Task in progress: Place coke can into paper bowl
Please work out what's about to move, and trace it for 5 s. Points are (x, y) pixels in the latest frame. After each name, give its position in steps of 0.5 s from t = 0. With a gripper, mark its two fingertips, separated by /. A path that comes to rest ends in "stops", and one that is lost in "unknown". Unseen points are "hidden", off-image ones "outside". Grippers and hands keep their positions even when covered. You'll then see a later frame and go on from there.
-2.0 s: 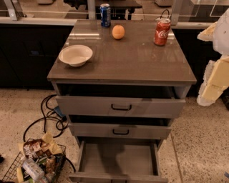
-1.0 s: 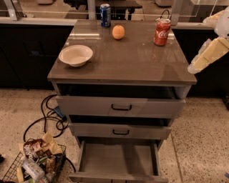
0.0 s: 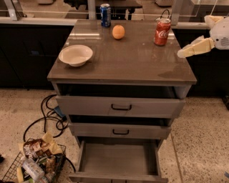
red coke can: (162, 32) (162, 32) (162, 32) (162, 32) (162, 32) (162, 32) (162, 32) (161, 32) (158, 33) stops
robot gripper: (180, 54)/(206, 19) (179, 52)/(207, 19) (177, 44)/(206, 19) (173, 36)/(204, 18) (169, 33)/(199, 17) (164, 31)/(191, 17) (157, 31)/(182, 19) (152, 31)/(172, 22) (153, 30)/(161, 24) (153, 29)/(160, 25) (152, 29)/(159, 25)

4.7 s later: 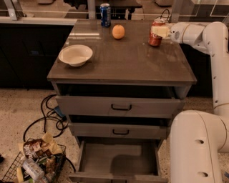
red coke can: (157, 33) (156, 33) (158, 29) (160, 23) (163, 17) (153, 17) (143, 17) (125, 22) (106, 27) (99, 28) (88, 29)
robot gripper: (152, 29)/(160, 25) (152, 29)/(159, 25) (153, 26)/(160, 21) (155, 20)/(163, 15) (157, 14)/(165, 9) (147, 14)/(155, 9) (136, 14)/(144, 9) (118, 20)/(126, 13) (99, 25)/(107, 18) (93, 26)/(100, 19) (82, 27)/(89, 19)

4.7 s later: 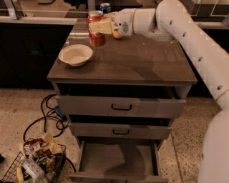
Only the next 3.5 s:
red coke can: (97, 29) (84, 29) (79, 32) (79, 37) (78, 43) (76, 44) (74, 44) (74, 44)
robot gripper: (91, 27)/(98, 19) (77, 27)/(85, 19) (73, 31)/(80, 23) (72, 37)/(79, 28) (72, 42)/(79, 34) (70, 44)/(76, 36) (68, 44)/(75, 36) (67, 44)/(74, 36)

